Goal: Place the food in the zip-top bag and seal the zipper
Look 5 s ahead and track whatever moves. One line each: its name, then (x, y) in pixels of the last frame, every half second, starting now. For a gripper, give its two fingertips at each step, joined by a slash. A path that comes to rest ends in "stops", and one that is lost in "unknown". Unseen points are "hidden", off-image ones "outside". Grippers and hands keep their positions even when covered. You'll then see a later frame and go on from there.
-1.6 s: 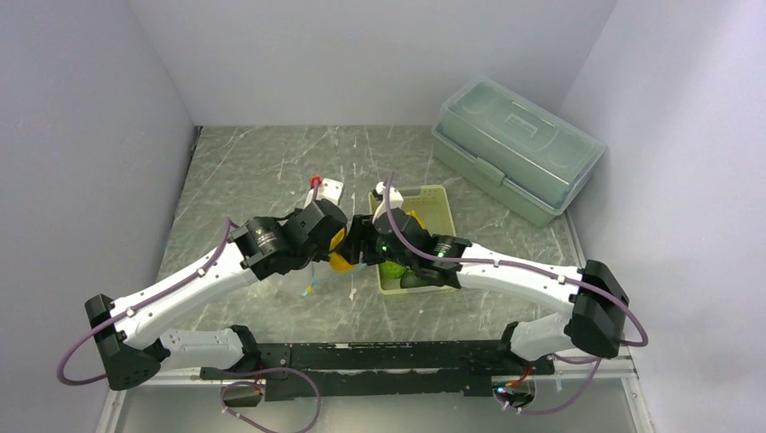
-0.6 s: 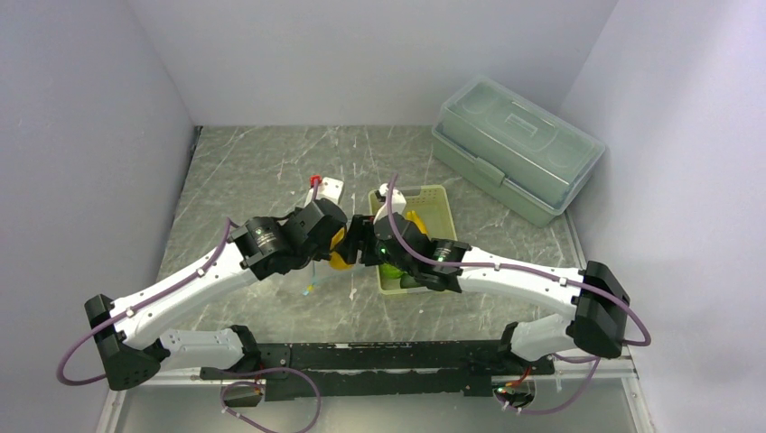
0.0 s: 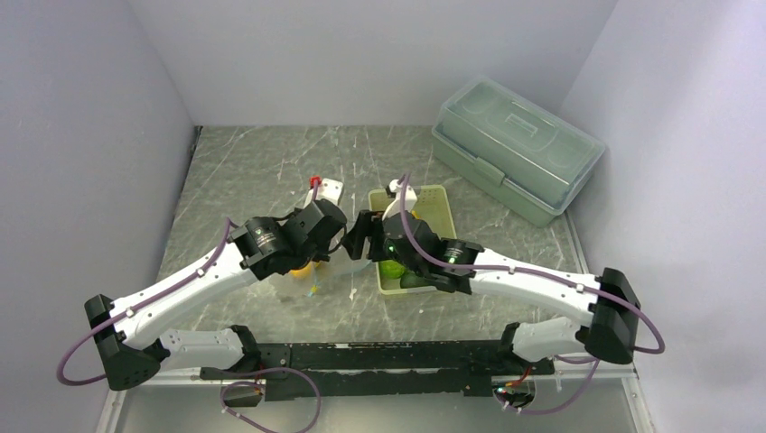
bumpy light green fruit: (393, 264) (393, 264) (393, 264) (393, 264) (393, 264) (393, 264) (395, 259) (399, 245) (384, 235) (350, 238) (331, 244)
robot's right gripper: (342, 239)/(368, 237) (378, 224)/(406, 221) (391, 237)/(421, 233) (381, 255)/(410, 250) (383, 258)/(408, 254) (382, 263)/(406, 258) (384, 260)/(404, 255) (396, 244)/(418, 240) (386, 238)/(405, 229) (344, 242)/(363, 228) (328, 248)/(346, 234)

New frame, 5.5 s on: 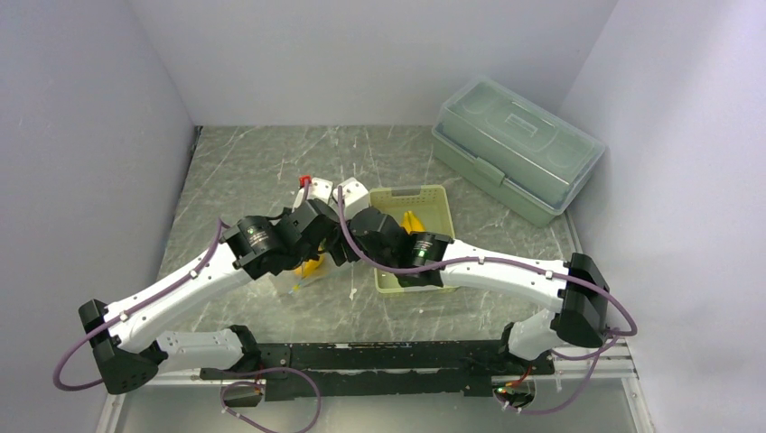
clear zip-top bag: (315, 256) (317, 258) (320, 255) (325, 242) (320, 247) (312, 266) (324, 268) (316, 262) (318, 265) (325, 246) (311, 242)
yellow mango: (309, 263) (301, 265) (299, 262) (307, 248) (305, 257) (312, 278) (314, 274) (299, 277) (292, 276) (315, 267) (295, 261)
bumpy light green fruit: (324, 246) (325, 253) (328, 255) (334, 247) (332, 257) (336, 279) (340, 283) (323, 264) (320, 264) (335, 243) (315, 238)
robot's left gripper: (307, 241)/(307, 241) (305, 241)/(305, 241) (313, 242)/(313, 242) (309, 214)/(309, 214) (303, 225)/(303, 225) (293, 254)/(293, 254) (318, 242)/(318, 242) (296, 211)/(296, 211) (308, 261)/(308, 261) (301, 220)/(301, 220) (288, 221)/(288, 221)
robot's right gripper: (327, 241)/(347, 228) (326, 239)/(354, 223) (337, 231)/(366, 217) (362, 214)/(392, 202) (365, 221)/(395, 209) (366, 223)/(397, 212) (371, 226)/(402, 215) (373, 224)/(404, 214) (373, 224)/(404, 214) (386, 225)/(418, 216) (393, 225)/(427, 219)

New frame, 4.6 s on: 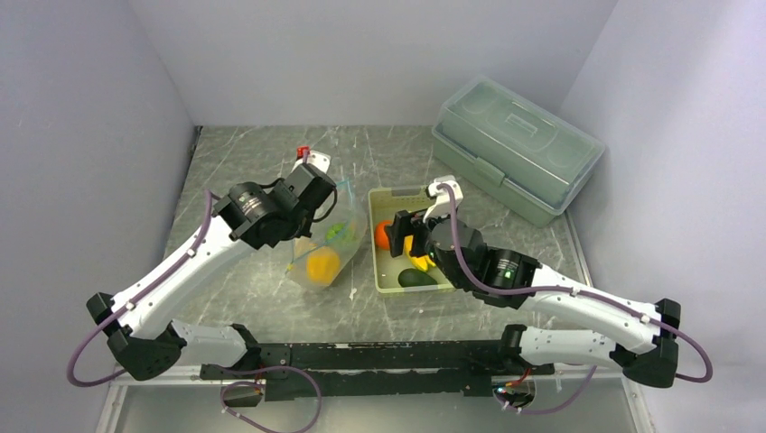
clear zip-top bag: (327, 239) (305, 243) (308, 248) (308, 248) (309, 249) (309, 249) (309, 248) (311, 250) (314, 257) stops
yellow mango: (322, 264) (284, 260) (293, 268) (293, 270) (293, 270) (293, 270) (294, 268) (299, 267) (306, 272) stops
bumpy light green fruit: (340, 236) (305, 239) (318, 247) (321, 248) (322, 248) (322, 248) (322, 247) (325, 248) stops
orange: (388, 236) (388, 236) (388, 236) (388, 236) (388, 236) (389, 231) (389, 220) (375, 215) (351, 218) (339, 221) (326, 239)
robot's right gripper: (386, 225)/(420, 216) (394, 225)/(427, 221) (388, 228)/(419, 229) (383, 234)/(412, 236) (377, 231)/(404, 234) (379, 231)/(402, 234) (384, 216)/(408, 217) (370, 214)/(393, 210) (345, 220)/(367, 209) (331, 226)/(353, 215) (319, 251)/(341, 237)

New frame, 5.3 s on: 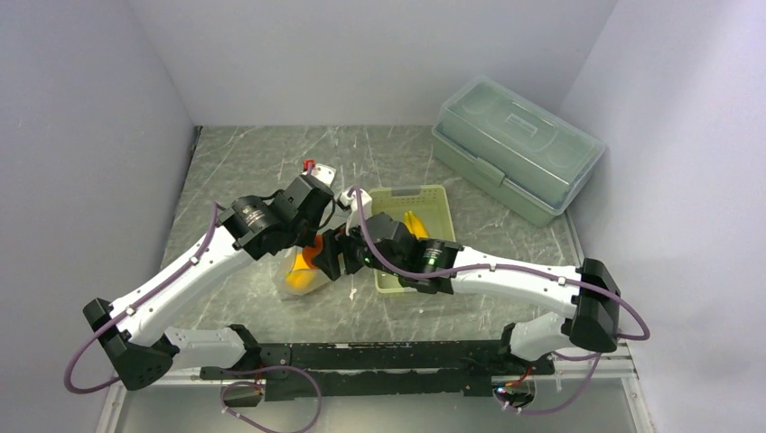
orange: (320, 251) (328, 264) stops
robot's right gripper: (314, 260)/(335, 245) (304, 271)/(328, 252) (306, 271)/(331, 250) (338, 246)/(367, 227) (384, 238)/(414, 226) (400, 247)/(426, 235) (395, 267)/(417, 254) (399, 282)/(421, 269) (402, 285)/(423, 272) (406, 285)/(425, 274) (406, 267)/(427, 258)

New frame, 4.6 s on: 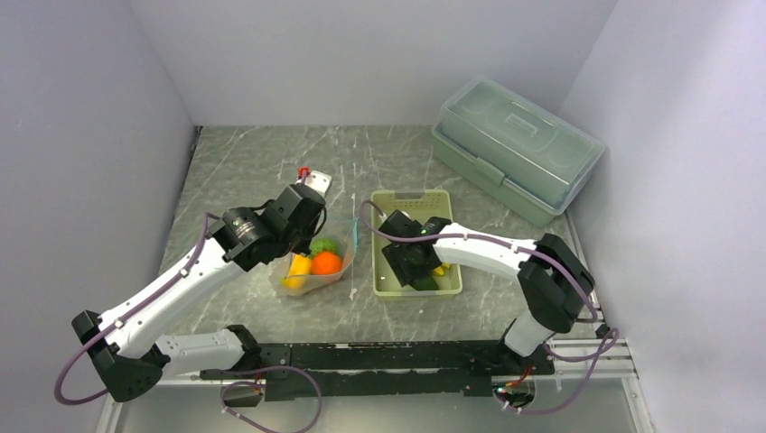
dark green avocado: (420, 280) (420, 265) (402, 233) (360, 230) (336, 237) (327, 245) (317, 250) (308, 257) (305, 274) stops
robot's right gripper: (406, 281)/(425, 270) (405, 260)/(427, 251) (386, 230)/(407, 223) (339, 230)/(355, 221) (321, 234)/(337, 228) (312, 240)/(330, 236) (299, 244)/(318, 240) (297, 247)/(321, 241) (319, 247)/(345, 235) (372, 234)/(404, 224) (404, 232)/(439, 222)

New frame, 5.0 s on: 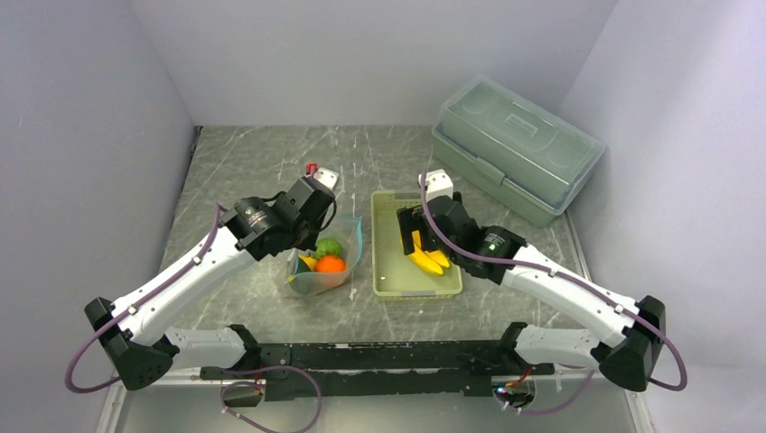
yellow banana bunch: (426, 249) (426, 249) (426, 249) (424, 251) (422, 249) (407, 241) (386, 237) (370, 229) (363, 222) (354, 226) (346, 241)
robot's left gripper: (307, 234)/(307, 234) (307, 234)/(307, 234) (307, 234)/(307, 234) (308, 234)/(308, 234) (309, 235)/(309, 235) (309, 235)/(309, 235) (310, 234)/(310, 234) (314, 234)/(314, 234) (323, 234)/(323, 234) stops
robot's right gripper: (404, 233)/(439, 222) (404, 243)/(437, 231) (406, 249)/(437, 239) (405, 256)/(434, 246) (407, 253)/(429, 246) (406, 227)/(429, 222) (386, 224)/(406, 220) (354, 223)/(371, 223) (351, 214)/(366, 222) (342, 213)/(354, 225) (336, 229)/(350, 240)

